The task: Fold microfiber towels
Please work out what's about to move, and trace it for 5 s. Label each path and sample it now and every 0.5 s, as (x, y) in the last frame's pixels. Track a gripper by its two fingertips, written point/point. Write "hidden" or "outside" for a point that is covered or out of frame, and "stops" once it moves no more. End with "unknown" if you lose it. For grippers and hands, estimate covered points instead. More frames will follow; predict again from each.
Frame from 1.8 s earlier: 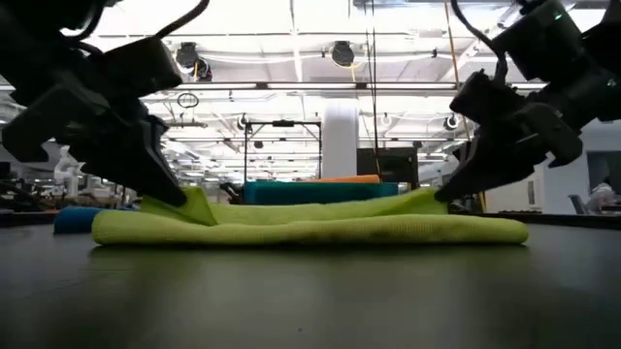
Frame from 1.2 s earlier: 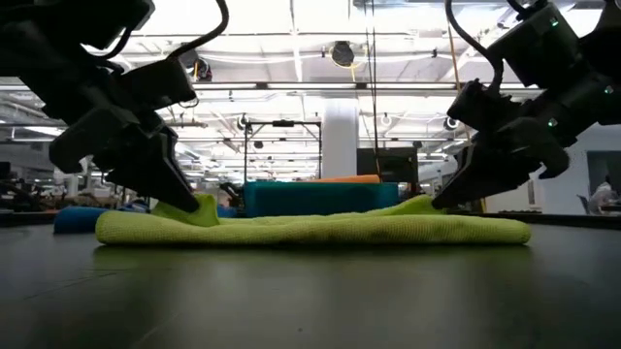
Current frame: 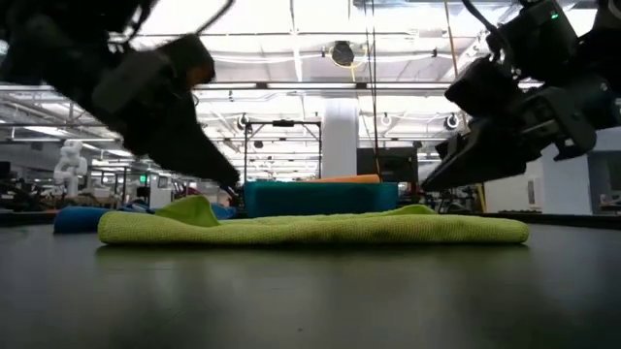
green microfiber towel: (312, 227) (312, 227) (310, 225) (309, 224) (309, 225) (310, 228) (310, 228) (310, 228) (325, 228) (390, 239) (391, 239)
left gripper: (234, 187)/(239, 177) (248, 229)/(254, 223) (243, 212)/(248, 207) (251, 192)/(256, 187) (232, 205)/(237, 200) (230, 193)/(234, 189) (191, 206)/(206, 196) (206, 207)/(216, 199) (180, 231)/(191, 226) (204, 223)/(209, 219) (206, 228)/(213, 224)
right gripper: (426, 192)/(421, 186) (407, 217)/(401, 212) (399, 216)/(394, 211) (400, 214)/(396, 210) (398, 210)/(395, 206) (392, 189)/(388, 184) (434, 195)/(426, 189) (415, 207)/(408, 201) (452, 224)/(442, 219) (606, 218)/(591, 208) (490, 213)/(474, 208)

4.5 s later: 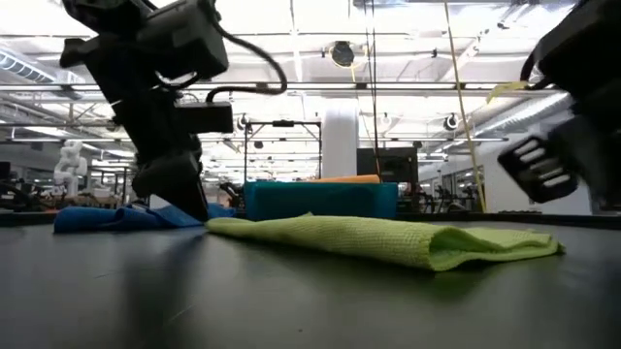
green microfiber towel: (390, 239) (391, 239) (390, 240) (391, 240) (392, 240) (392, 240) (396, 242) (396, 230) (392, 210) (388, 189) (385, 180)
left gripper: (204, 223)/(209, 219) (206, 228)/(213, 224) (229, 223)/(235, 218) (258, 190)/(264, 183) (323, 196)/(334, 184) (335, 244)/(356, 214) (355, 266)/(372, 222) (370, 238)/(383, 198) (372, 183)/(383, 157) (374, 128)/(383, 116) (370, 112)/(380, 101)
right gripper: (606, 218)/(591, 208) (490, 213)/(474, 208) (506, 201)/(487, 199) (501, 192)/(481, 190) (486, 190)/(468, 187) (481, 191)/(465, 188) (482, 192)/(465, 189) (500, 207)/(474, 196) (530, 231)/(489, 209) (560, 256)/(505, 221) (544, 238)/(511, 214)

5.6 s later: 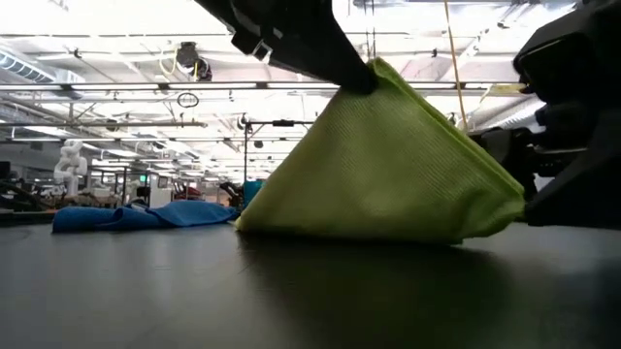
green microfiber towel: (380, 170) (385, 158) (390, 147) (382, 154) (354, 187) (345, 201) (348, 203) (350, 207) (351, 213) (352, 220) (346, 222)
left gripper: (367, 93)/(376, 83) (327, 73)/(336, 64) (288, 54)/(296, 44) (267, 66)/(274, 57) (275, 125)/(279, 120) (285, 154)/(289, 150) (298, 161)/(303, 157) (307, 172)/(312, 168) (309, 187)/(314, 182) (312, 202)/(317, 196) (300, 222)/(308, 217)
right gripper: (525, 217)/(519, 205) (544, 166)/(538, 153) (563, 116)/(557, 102) (541, 106)/(535, 92) (456, 156)/(450, 146) (420, 182)/(415, 174) (416, 191)/(412, 184) (410, 194)/(406, 188) (399, 188)/(394, 183) (387, 182)/(383, 177) (400, 207)/(395, 201)

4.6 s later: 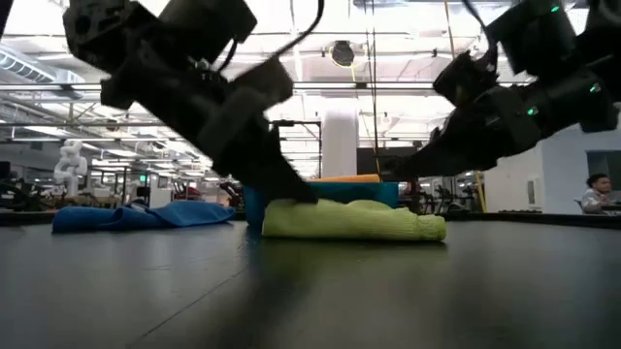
green microfiber towel: (352, 221) (344, 222) (351, 223) (351, 223) (351, 223) (350, 219) (348, 211) (345, 202) (340, 193) (332, 184) (328, 169)
left gripper: (312, 205)/(317, 199) (297, 227)/(306, 221) (314, 181)/(320, 175) (362, 193)/(370, 184) (403, 230)/(413, 212) (397, 233)/(405, 205) (384, 208)/(391, 188) (371, 184)/(378, 172) (360, 161)/(367, 154) (354, 141)/(361, 134) (338, 128)/(344, 122)
right gripper: (385, 181)/(380, 176) (404, 213)/(399, 207) (412, 214)/(408, 210) (416, 217)/(413, 212) (418, 218)/(414, 213) (419, 216)/(413, 210) (422, 212)/(408, 203) (425, 208)/(403, 195) (418, 210)/(400, 193) (397, 220)/(400, 199) (383, 193)/(387, 175)

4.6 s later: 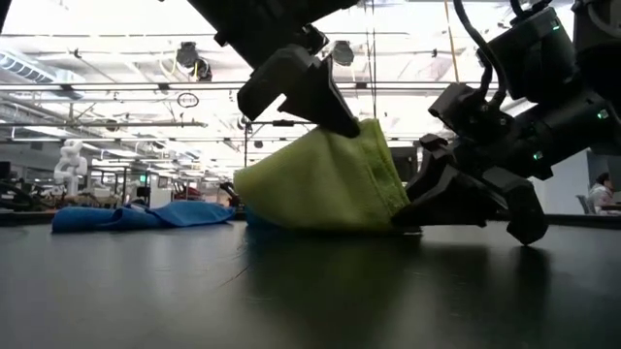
green microfiber towel: (330, 182) (327, 166) (325, 150) (322, 134) (321, 159) (323, 164) (326, 170) (328, 175) stops
left gripper: (353, 137)/(360, 130) (334, 126)/(340, 120) (315, 115)/(320, 109) (296, 104)/(300, 99) (294, 133)/(298, 128) (295, 146)/(299, 141) (294, 161)/(298, 157) (289, 171)/(294, 166) (291, 128)/(296, 124) (279, 120)/(285, 115) (268, 111)/(273, 106)
right gripper: (393, 222)/(400, 200) (381, 185)/(384, 169) (369, 148)/(369, 138) (357, 111)/(353, 107) (351, 136)/(347, 131) (353, 151)/(350, 146) (356, 165)/(352, 161) (358, 168)/(354, 163) (350, 133)/(346, 127) (357, 127)/(353, 122) (363, 122)/(360, 117)

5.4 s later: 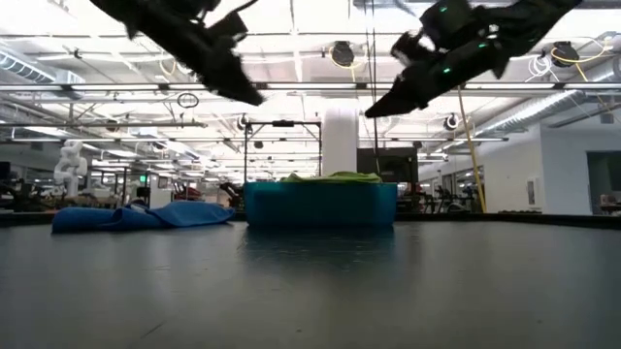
blue microfiber towel: (144, 217) (144, 217) (144, 217) (149, 202) (155, 187) (170, 149) (164, 132) (146, 136) (116, 167) (129, 170) (177, 141)
left gripper: (258, 105)/(264, 99) (206, 166)/(212, 162) (163, 228)/(172, 223) (176, 177)/(185, 173) (190, 127)/(198, 124) (191, 27)/(198, 26) outside outside outside (60, 82)/(71, 80) outside
right gripper: (369, 117)/(365, 113) (378, 108)/(374, 104) (384, 101)/(380, 96) (386, 92)/(382, 87) (387, 84)/(384, 78) (392, 67)/(388, 62) (356, 113)/(351, 107) (278, 168)/(273, 161) (258, 189)/(254, 182) (275, 149)/(271, 142) (303, 77)/(298, 70)

